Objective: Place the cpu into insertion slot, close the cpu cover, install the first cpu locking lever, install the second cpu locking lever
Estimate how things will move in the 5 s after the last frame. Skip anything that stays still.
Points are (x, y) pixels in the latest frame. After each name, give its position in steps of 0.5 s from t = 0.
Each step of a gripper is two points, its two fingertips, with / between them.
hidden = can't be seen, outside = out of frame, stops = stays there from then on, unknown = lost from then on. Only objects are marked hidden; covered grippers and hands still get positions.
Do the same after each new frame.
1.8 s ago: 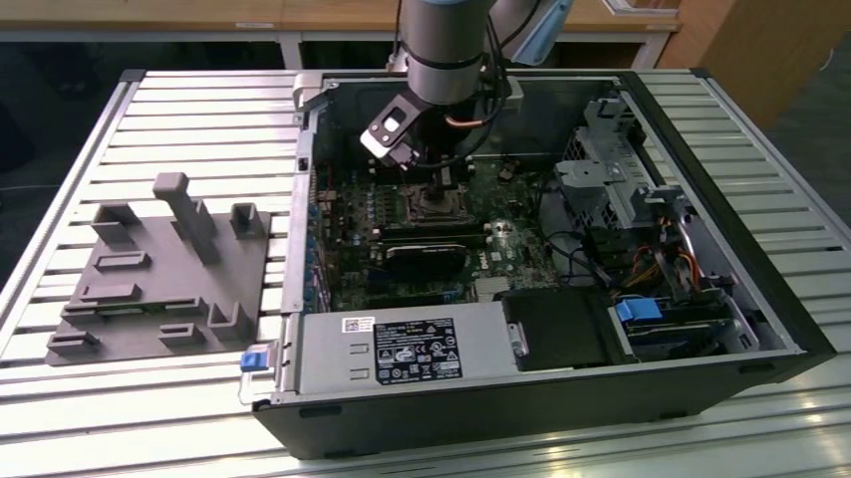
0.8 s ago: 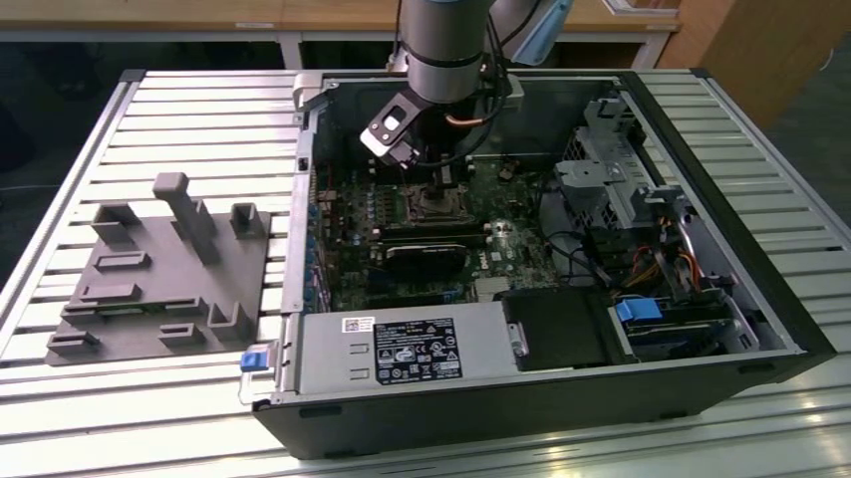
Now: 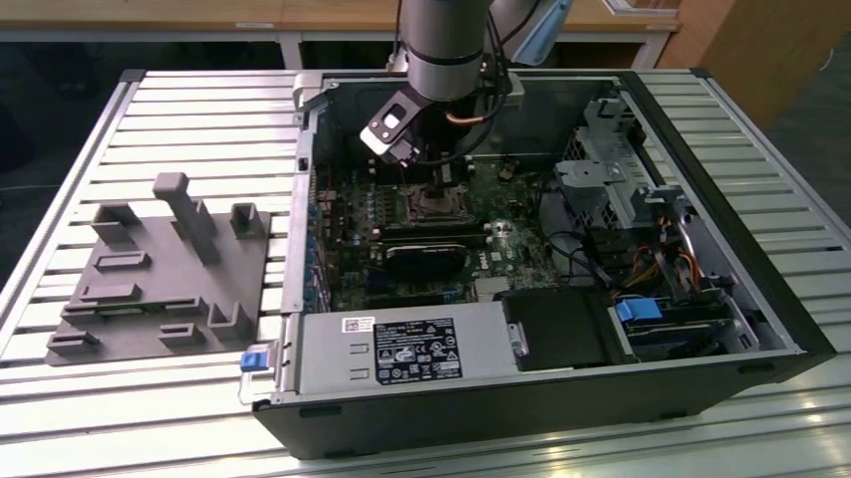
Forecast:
gripper: (435, 206)/(435, 205) (436, 204)/(436, 204) (436, 203)/(436, 202) (437, 196)/(437, 195) (438, 185)/(438, 185) (439, 173)/(439, 173) stops

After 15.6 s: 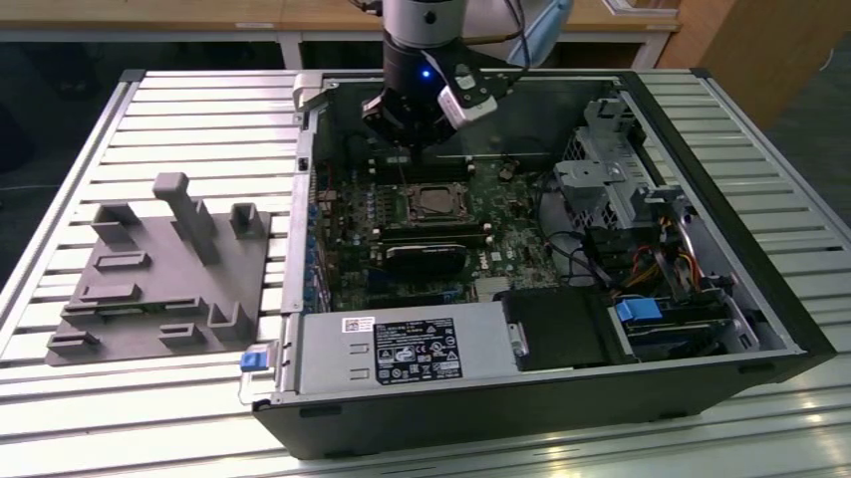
gripper: (414, 178)/(414, 178) (407, 178)/(407, 178) (401, 176)/(401, 176) (395, 176)/(394, 176) (392, 176)/(392, 176) stops

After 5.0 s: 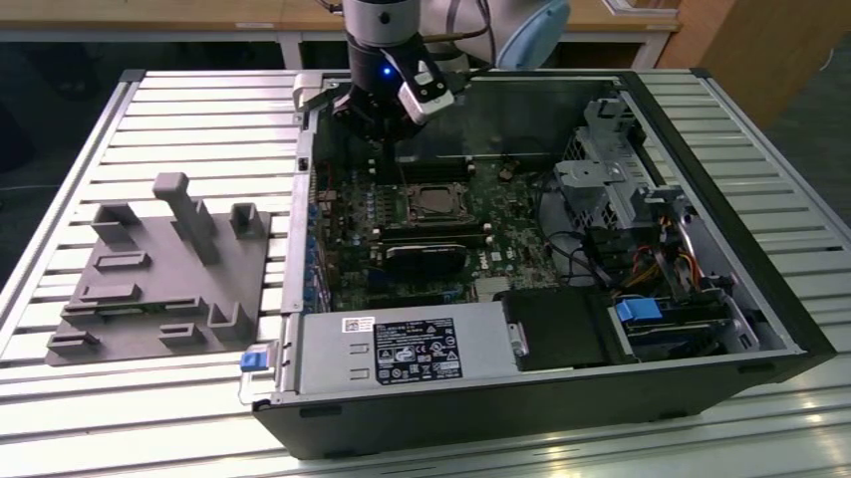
metal cpu locking lever: (402, 169) (404, 167) (407, 167) (419, 171) (429, 175) stops
gripper: (391, 170)/(390, 170) (396, 170)/(395, 170) (402, 170)/(402, 170) (405, 170)/(405, 170) (406, 170)/(405, 170) (407, 170)/(407, 170) (408, 166)/(407, 166) (411, 167)/(411, 167) (418, 169)/(418, 169) stops

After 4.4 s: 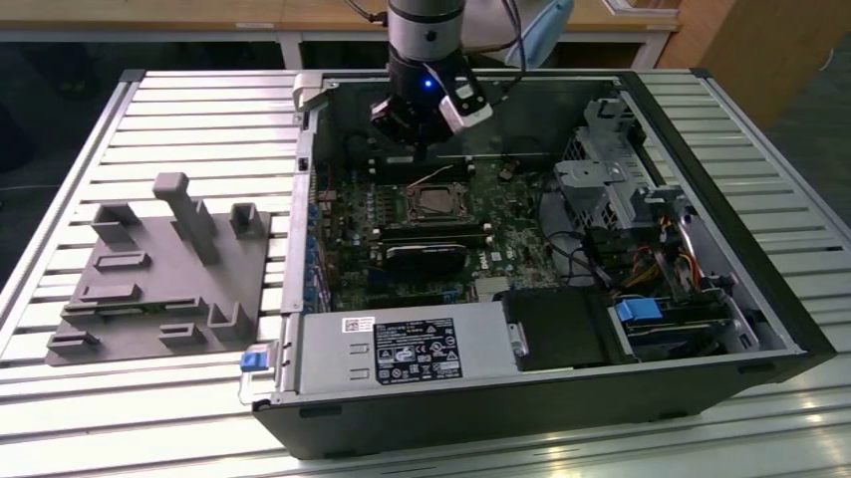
gripper: (420, 171)/(420, 171) (421, 172)/(421, 172) (424, 173)/(424, 173) (427, 175)/(427, 175) (429, 176)/(428, 176) (430, 176)/(430, 176) (433, 176)/(433, 176) (436, 176)/(436, 176) stops

